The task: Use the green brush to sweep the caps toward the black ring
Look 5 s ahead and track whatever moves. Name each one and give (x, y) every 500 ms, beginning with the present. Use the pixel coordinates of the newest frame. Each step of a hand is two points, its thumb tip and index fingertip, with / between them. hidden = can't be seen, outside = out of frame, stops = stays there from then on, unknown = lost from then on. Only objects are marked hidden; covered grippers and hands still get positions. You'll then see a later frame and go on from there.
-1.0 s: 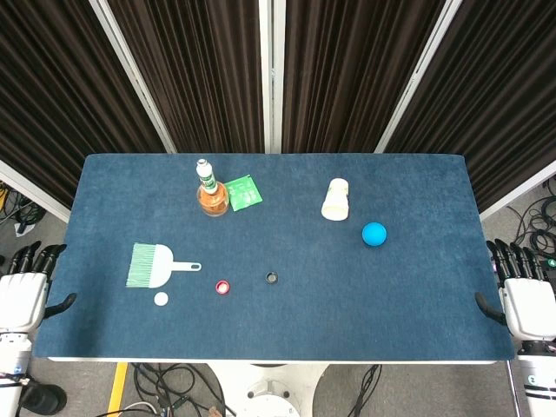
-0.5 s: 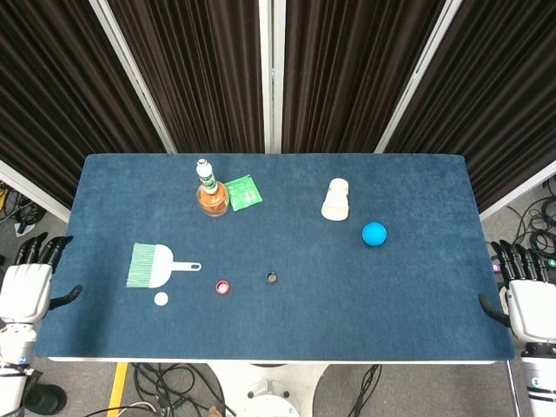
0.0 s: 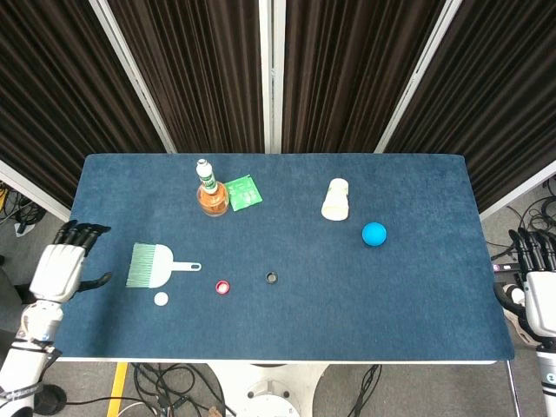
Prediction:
green brush: (157, 266) (157, 266) (157, 266) (157, 266) (157, 267) (157, 271) (149, 269) (151, 281) (169, 292) (201, 282) (235, 275)
left hand: (110, 274)/(110, 228) (163, 268)/(168, 238) (183, 280)/(190, 255) (184, 277)/(190, 258) (182, 276)/(187, 258) (182, 276)/(188, 260) (171, 266)/(173, 253) (166, 270)/(165, 258) (183, 281)/(181, 270) (216, 273)/(214, 261) (250, 267)/(249, 254)
right hand: (496, 284)/(510, 231) (504, 283)/(520, 228) (505, 284)/(521, 230) (507, 286)/(523, 231) (507, 287)/(524, 233) (508, 288)/(525, 234) (508, 288)/(525, 233) (507, 287)/(524, 233) (507, 288)/(524, 234) (512, 292)/(532, 237) (520, 294)/(540, 239)

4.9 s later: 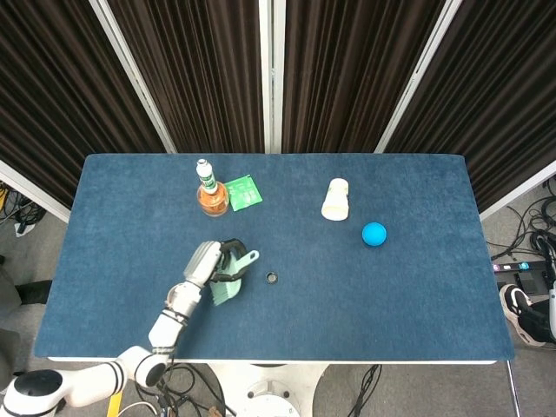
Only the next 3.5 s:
green brush: (230, 277) (255, 268) (231, 277) (249, 279) (261, 268) (248, 255) (193, 262) (193, 263)
white cap: hidden (232, 281) hidden hidden hidden (262, 271) stops
red cap: hidden (238, 292) (239, 292) hidden hidden (262, 284) stops
left hand: (245, 269)/(244, 256) (272, 258)/(270, 244) (246, 269)/(246, 255) (265, 270)/(263, 257) (277, 259)/(275, 245) (263, 244)/(261, 229) (208, 262)/(215, 238) (130, 255)/(128, 206)
right hand: (519, 294)/(539, 239) (523, 295)/(545, 241) (516, 293)/(537, 238) (520, 295)/(540, 240) (524, 296)/(547, 242) (526, 297)/(553, 245) (518, 294)/(539, 239) (500, 285)/(519, 235)

